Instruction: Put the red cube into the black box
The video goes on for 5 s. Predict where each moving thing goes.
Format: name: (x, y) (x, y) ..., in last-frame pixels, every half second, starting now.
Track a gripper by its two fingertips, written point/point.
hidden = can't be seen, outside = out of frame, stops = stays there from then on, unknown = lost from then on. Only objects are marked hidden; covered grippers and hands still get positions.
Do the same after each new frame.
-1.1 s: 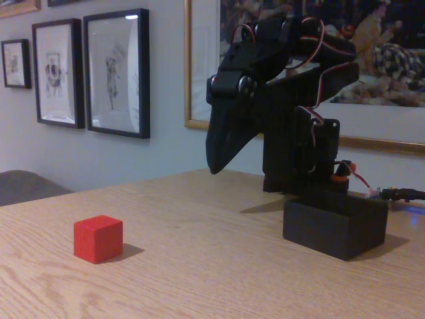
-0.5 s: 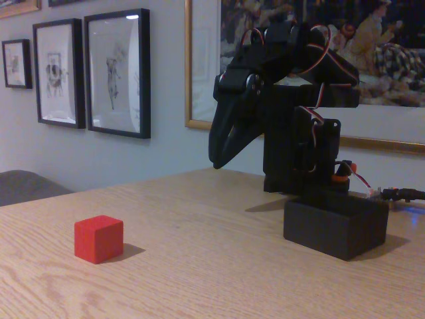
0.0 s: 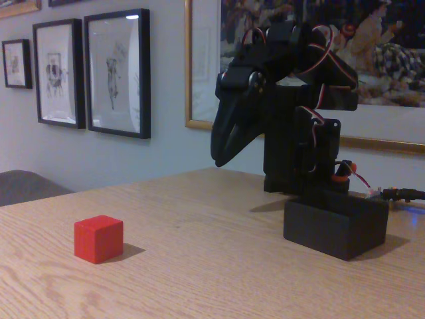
red cube: (98, 239) (98, 239) (98, 239) (98, 239) (99, 239) (100, 238) (128, 197) (236, 133) (334, 161) (347, 186) (341, 186)
black robot gripper: (214, 159)/(219, 166) (157, 173)/(184, 180) (101, 187)/(149, 194) (66, 209)/(127, 211) (71, 237)/(125, 230) (85, 253)/(127, 243) (119, 210)/(148, 206) (238, 142)/(244, 146) (346, 173)/(331, 175) (361, 199)/(343, 199) (355, 200)/(337, 200)

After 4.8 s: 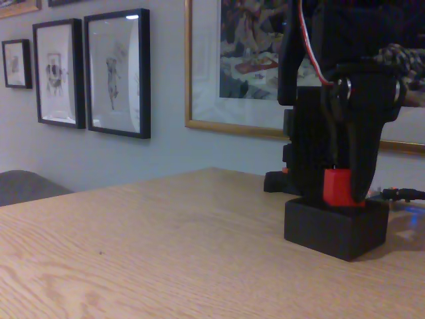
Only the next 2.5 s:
red cube: (345, 188) (335, 183) (330, 223) stops
black robot gripper: (359, 201)/(341, 201) (349, 197)/(332, 197) (349, 209)/(333, 201) (260, 168)/(256, 167) (207, 149)/(210, 153) (207, 159)/(210, 162)

